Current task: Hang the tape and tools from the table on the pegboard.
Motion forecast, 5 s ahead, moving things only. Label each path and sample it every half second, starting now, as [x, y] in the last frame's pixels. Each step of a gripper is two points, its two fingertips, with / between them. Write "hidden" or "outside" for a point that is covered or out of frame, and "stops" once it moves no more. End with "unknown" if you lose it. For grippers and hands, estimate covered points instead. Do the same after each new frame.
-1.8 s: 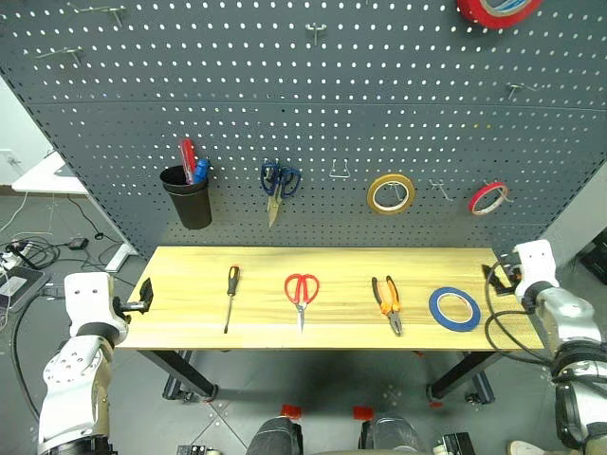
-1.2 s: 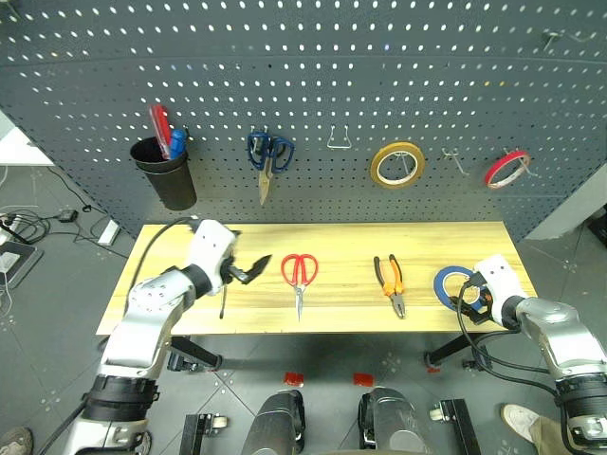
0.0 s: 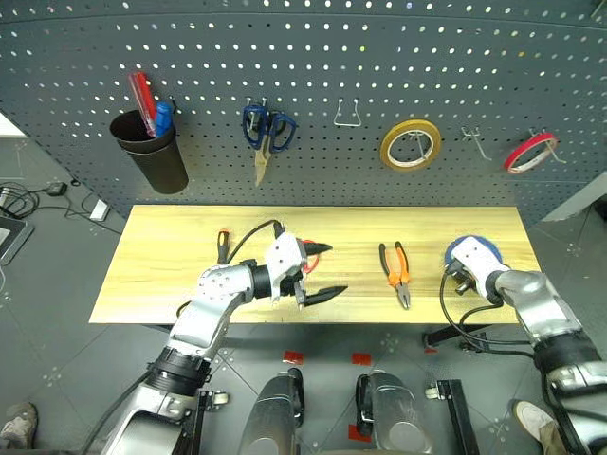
blue tape roll: [473, 258] [477, 197] [463, 155] [452, 144] [462, 145] [456, 145] [451, 145] [448, 149] [447, 150] [452, 148] [453, 148]
orange and black pliers: [396, 273] [394, 272] [393, 270] [386, 268] [388, 267] [385, 267] [367, 222] [326, 110] [308, 43] [322, 71] [329, 94]
red-handled scissors: [301, 268] [299, 268] [298, 269] [291, 267] stops
black and orange screwdriver: [222, 264] [219, 266] [217, 266] [212, 267] [214, 266] [210, 268] stops
left gripper: [348, 286]/[333, 247] [366, 249]/[344, 211] [374, 240]/[351, 201] [301, 314]/[290, 273] [294, 335]/[288, 288] [299, 315]/[288, 274] [292, 284]/[271, 250] [274, 240]/[241, 214] [274, 209]/[236, 186] [285, 209]/[248, 187] [287, 223]/[252, 203]
right gripper: [459, 272]/[489, 265] [457, 224]/[481, 219] [437, 183]/[469, 173] [385, 260]/[417, 255] [384, 273]/[412, 268] [385, 272]/[399, 270] [368, 235]/[379, 233] [326, 143]/[339, 140] [305, 82]/[319, 78] [319, 105]/[331, 102] [319, 129]/[353, 123]

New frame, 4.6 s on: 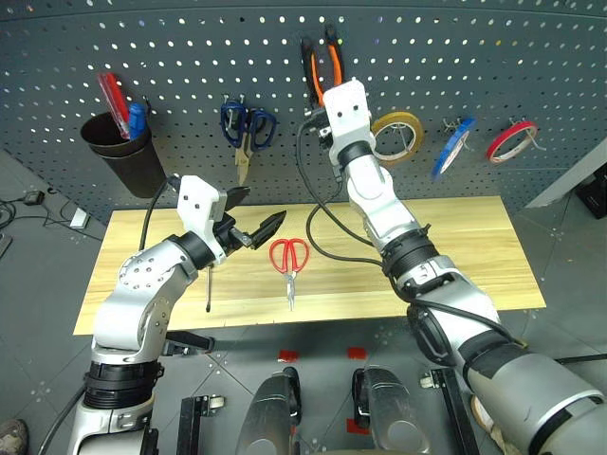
orange and black pliers: [325, 80] [330, 98] [331, 98] [334, 99] [336, 101] stops
red-handled scissors: [289, 267] [289, 267] [290, 267] [291, 267] [292, 268] [293, 269] [293, 269] [292, 269] [291, 269] [279, 244] [263, 213]
left gripper: [286, 210]/[250, 189] [287, 226]/[252, 207] [291, 270]/[256, 261] [293, 286]/[263, 282] [294, 282]/[272, 281] [287, 279]/[273, 277] [282, 271]/[249, 267] [300, 286]/[271, 282] [289, 283]/[283, 282] [275, 262]/[268, 261] [257, 235]/[249, 234]
right gripper: [322, 113]/[335, 110] [318, 133]/[358, 126] [312, 244]/[341, 220] [311, 298]/[335, 267] [313, 309]/[333, 277] [316, 306]/[335, 274] [320, 303]/[340, 271] [322, 303]/[340, 271] [331, 303]/[348, 268] [331, 294]/[349, 257] [328, 280]/[349, 242]

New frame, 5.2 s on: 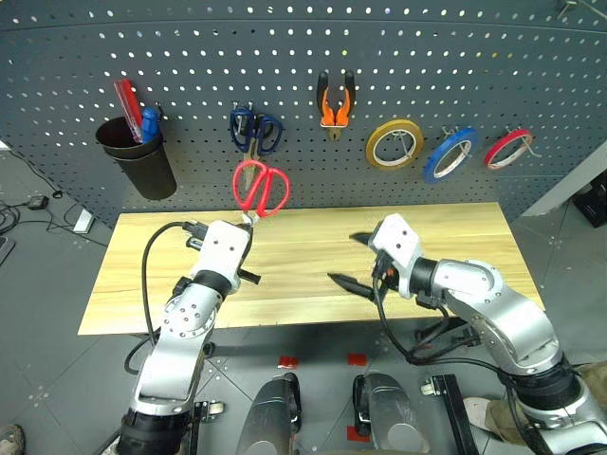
blue tape roll: [451, 155] [451, 154] [446, 153] [445, 149] [448, 144] [451, 139] [441, 152] [426, 172] [402, 172] [385, 171] [383, 174]
orange and black pliers: [336, 105] [334, 105] [330, 105] [328, 101] [327, 93] [326, 85] [325, 101] [321, 128] [297, 134] [281, 138] [280, 141]
red-handled scissors: [257, 200] [249, 167] [246, 152] [243, 147] [239, 142] [234, 137] [239, 148] [246, 168] [224, 176] [209, 181] [209, 184]
black and orange screwdriver: [212, 270] [213, 271] [210, 272] [207, 271] [205, 268] [202, 266] [166, 209] [102, 106] [87, 86] [57, 112] hidden
left gripper: [249, 225]/[242, 223] [241, 194]/[234, 192] [249, 216]/[222, 213] [246, 239]/[208, 236] [228, 242]/[194, 240] [211, 245]/[180, 244] [170, 200]/[160, 200] [110, 103]/[99, 104] [97, 82]/[86, 83] [64, 102]/[54, 105] [73, 119]/[47, 121]
right gripper: [327, 274]/[349, 236] [326, 216]/[359, 183] [323, 212]/[357, 180] [310, 226]/[342, 192] [290, 243]/[319, 207] [270, 260]/[295, 221] [257, 254]/[284, 213] [252, 240]/[282, 199] [246, 234]/[278, 193] [232, 225]/[266, 184] [224, 223]/[260, 181]

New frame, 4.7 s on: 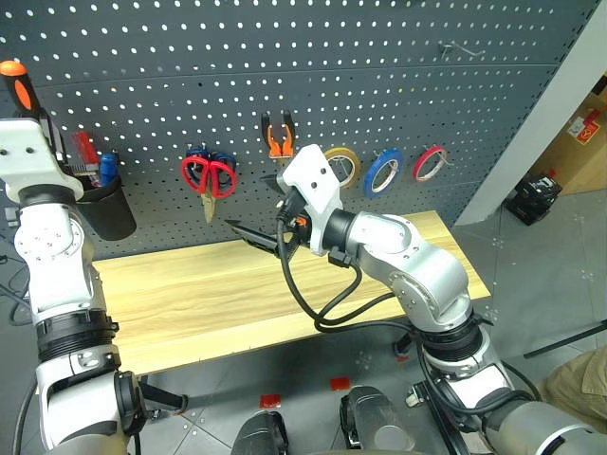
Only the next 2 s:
blue tape roll: [383, 173] [383, 174] [383, 176] [391, 181] [398, 189]
orange and black pliers: [280, 140] [280, 142] [280, 144] [292, 148] [303, 155]
red-handled scissors: [209, 183] [209, 185] [210, 186] [223, 189] [236, 191]
black and orange screwdriver: [40, 123] hidden hidden [117, 191] [125, 191]
left gripper: [45, 111]/[34, 115] [92, 125]/[56, 125] [139, 139]/[77, 136] [162, 209]/[106, 210] [169, 246]/[118, 248]
right gripper: [224, 220]/[260, 178] [225, 225]/[260, 182] [226, 229]/[261, 186] [288, 234]/[326, 210] [332, 229]/[371, 219]

